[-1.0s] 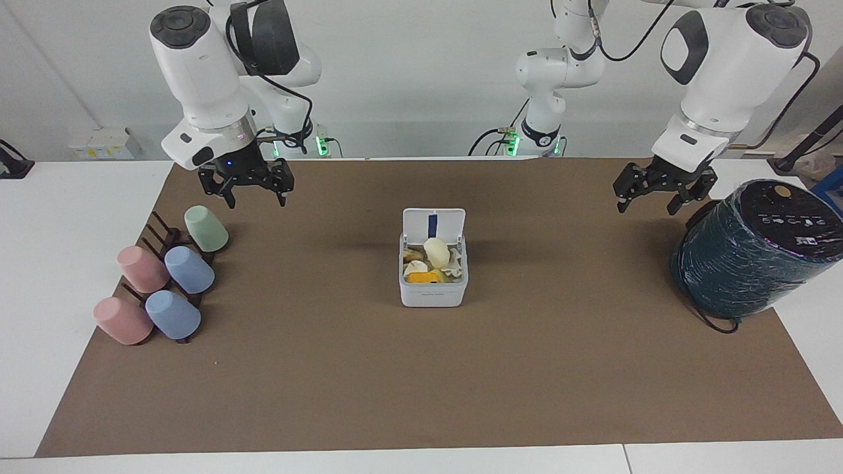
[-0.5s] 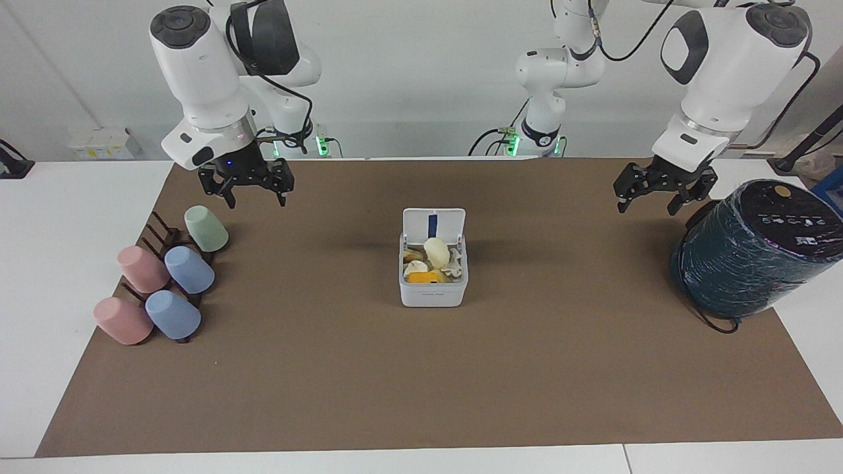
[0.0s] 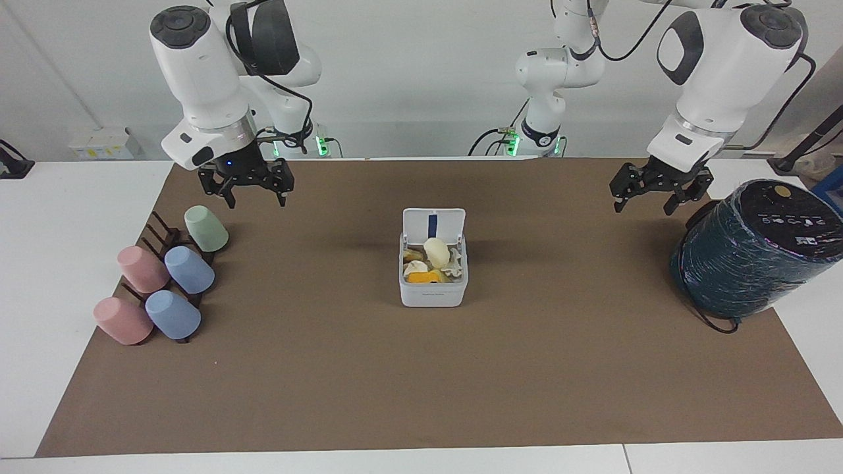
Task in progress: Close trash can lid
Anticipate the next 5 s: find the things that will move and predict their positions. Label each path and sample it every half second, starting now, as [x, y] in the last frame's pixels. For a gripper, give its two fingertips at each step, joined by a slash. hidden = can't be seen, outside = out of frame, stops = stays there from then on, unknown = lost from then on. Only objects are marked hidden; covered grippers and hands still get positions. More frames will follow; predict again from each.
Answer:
white trash can lid: [433, 224] [433, 224] [433, 224] [433, 225] [432, 233] [433, 242] [433, 251] stops
right gripper: [616, 212]/[668, 215] [556, 211]/[583, 212] [501, 207]/[516, 207] [457, 213]/[465, 214] [444, 229]/[450, 230] [437, 242]/[443, 243] [435, 252]/[440, 252] [433, 260]/[438, 261] [471, 258]/[478, 259] [562, 237]/[577, 237] [622, 217]/[645, 217]

